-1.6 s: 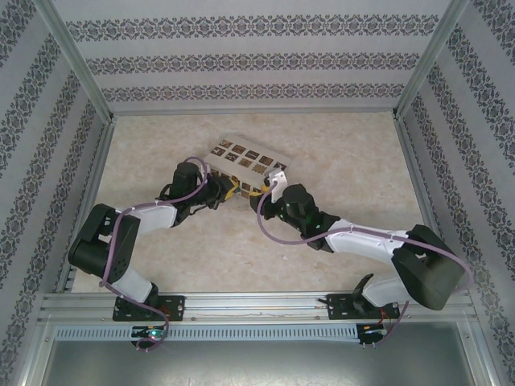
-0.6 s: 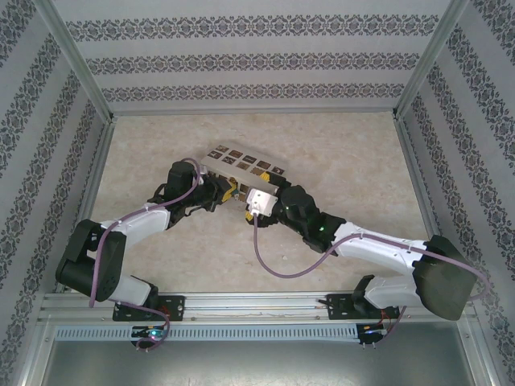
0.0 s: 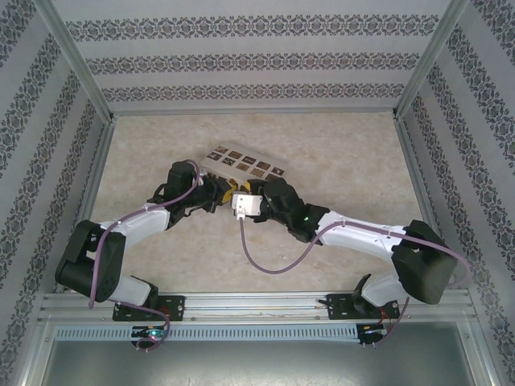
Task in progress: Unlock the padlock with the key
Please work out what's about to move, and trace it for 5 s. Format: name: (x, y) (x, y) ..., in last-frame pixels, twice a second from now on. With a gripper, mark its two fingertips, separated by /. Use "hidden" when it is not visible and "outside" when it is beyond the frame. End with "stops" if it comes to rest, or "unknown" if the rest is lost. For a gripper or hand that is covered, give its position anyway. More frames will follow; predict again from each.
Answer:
small blue padlock: (234, 193) (233, 192) (233, 192) hidden hidden hidden hidden (229, 190) (233, 191) (240, 193) (246, 196)
small silver key: hidden hidden hidden hidden hidden hidden hidden hidden (237, 195) (244, 198) (252, 201)
robot's left gripper: (234, 191)/(234, 189) (234, 192)/(234, 190) (234, 192)/(234, 190) (234, 192)/(234, 190) (234, 193)/(234, 191) (233, 192)/(233, 191) (232, 190)/(232, 189) (230, 188)/(230, 187) (231, 192)/(231, 190) (232, 197)/(234, 193) (229, 202)/(232, 195)
robot's right gripper: (244, 200)/(246, 186) (241, 203)/(242, 192) (240, 200)/(241, 193) (239, 199)/(240, 194) (237, 199)/(237, 196) (236, 197)/(236, 197) (236, 195)/(236, 194) (234, 192)/(234, 192) (235, 196)/(235, 196) (238, 199)/(238, 199) (244, 201)/(244, 201)

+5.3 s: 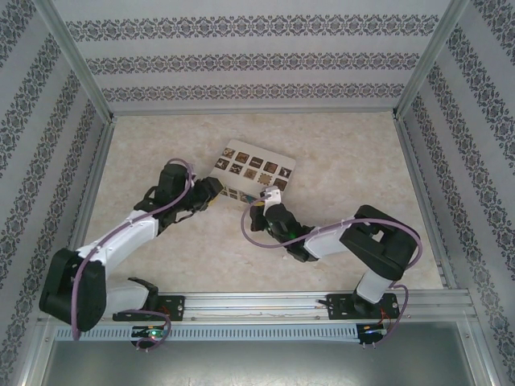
beige box with picture tiles: (252, 174) (259, 177) (266, 180) stops
small blue padlock: (250, 198) (263, 202) (275, 207) (274, 207) (273, 207) (269, 207) (266, 208) stops
small silver key: (256, 203) hidden hidden hidden (274, 214) (269, 215) (263, 215) stops
robot's left gripper: (217, 194)/(223, 187) (206, 185)/(215, 180) (211, 186)/(220, 181) (212, 186)/(221, 182) (212, 186)/(221, 182) (212, 187)/(221, 182) (210, 187)/(221, 182) (205, 186)/(218, 179) (210, 170)/(224, 165) (223, 171)/(236, 167) (226, 177)/(238, 172)
robot's right gripper: (253, 204)/(253, 204) (273, 211)/(273, 211) (278, 213)/(278, 213) (277, 215)/(278, 215) (276, 216)/(276, 216) (276, 217)/(276, 217) (276, 215)/(281, 218) (274, 204)/(293, 212) (278, 198)/(298, 206) (281, 204)/(301, 213) (275, 204)/(294, 213)

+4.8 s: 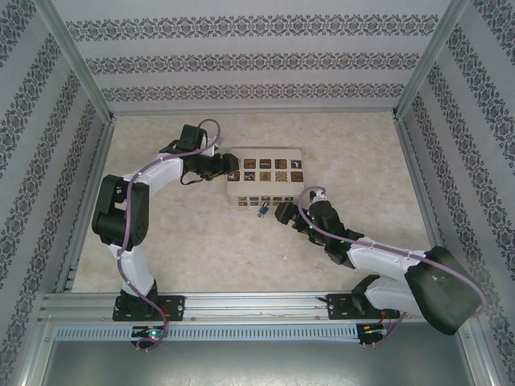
small silver key: (260, 216) (260, 213) (261, 210) (260, 207) stops
robot's left gripper: (225, 173)/(238, 168) (226, 179)/(237, 174) (226, 185)/(236, 180) (225, 186)/(236, 182) (220, 179)/(232, 174) (206, 160)/(222, 158) (221, 153)/(235, 155) (236, 158)/(248, 159) (240, 169)/(252, 169) stops
robot's right gripper: (279, 207)/(299, 216) (274, 194)/(292, 204) (271, 184)/(288, 194) (267, 177)/(284, 186) (272, 179)/(289, 186) (284, 183)/(303, 190) (288, 186)/(307, 193) (289, 189)/(308, 196) (287, 192)/(306, 199) (275, 198)/(290, 202) (264, 194)/(278, 196)

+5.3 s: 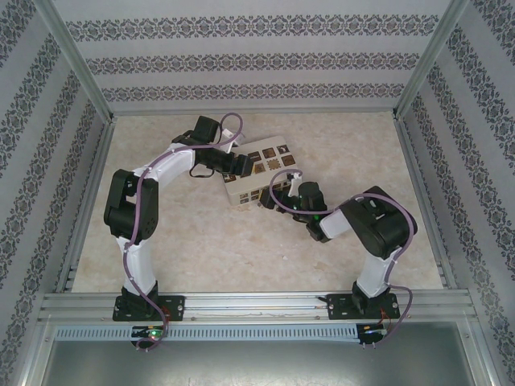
small blue padlock: hidden hidden hidden (262, 199) (261, 199) (262, 200) (263, 200) (265, 198) (267, 195) (272, 192) (278, 190)
small silver key: (260, 205) (259, 205) (259, 205) (258, 204) (257, 205) (258, 206) (260, 206) (262, 204) (263, 201) (267, 198) (274, 196)
robot's right gripper: (261, 192)/(274, 194) (258, 194)/(270, 194) (257, 193)/(266, 194) (258, 195)/(265, 195) (261, 195)/(264, 196) (263, 195)/(263, 195) (267, 195)/(268, 195) (270, 193)/(270, 193) (273, 189)/(273, 189) (276, 186)/(276, 186) (284, 186)/(284, 186)

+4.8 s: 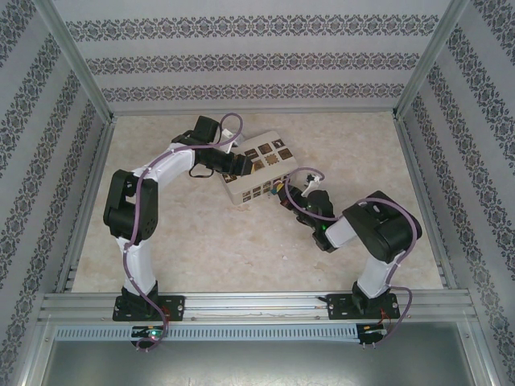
small blue padlock: (274, 190) (284, 191) (293, 195) (295, 212) (296, 229) (288, 240) (283, 243) stops
small silver key: (270, 195) (280, 197) (289, 202) (294, 220) (296, 238) (290, 249) (285, 253) stops
robot's left gripper: (240, 170)/(252, 172) (234, 166)/(247, 169) (219, 157)/(236, 162) (198, 165)/(222, 177) (177, 156)/(207, 165) (176, 157)/(205, 166) (177, 157)/(206, 166) (178, 158)/(207, 167) (177, 157)/(207, 166) (174, 156)/(204, 164) (153, 158)/(185, 158)
robot's right gripper: (280, 186)/(280, 186) (289, 186)/(290, 186) (297, 188)/(297, 188) (297, 203)/(297, 203) (297, 222)/(297, 222) (289, 236)/(289, 236) (281, 238)/(281, 238) (278, 237)/(279, 237) (277, 238)/(281, 238) (282, 224)/(288, 224) (310, 190)/(324, 191)

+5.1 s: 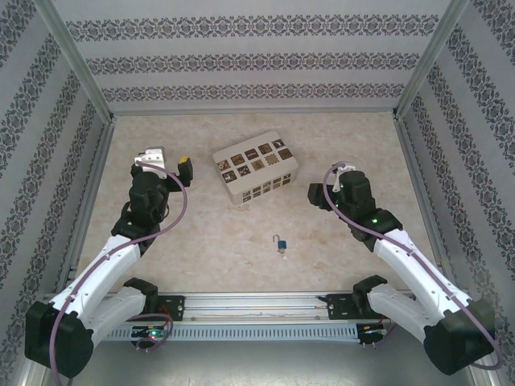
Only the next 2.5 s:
robot's left gripper: (150, 160)/(183, 158) (143, 170)/(175, 165) (139, 173)/(170, 166) (131, 177)/(161, 168) (133, 183)/(162, 176) (147, 181)/(175, 179)
robot's right gripper: (313, 187)/(330, 188) (330, 182)/(359, 184) (337, 187)/(365, 189) (335, 180)/(362, 182) (338, 174)/(365, 176) (338, 174)/(365, 176)

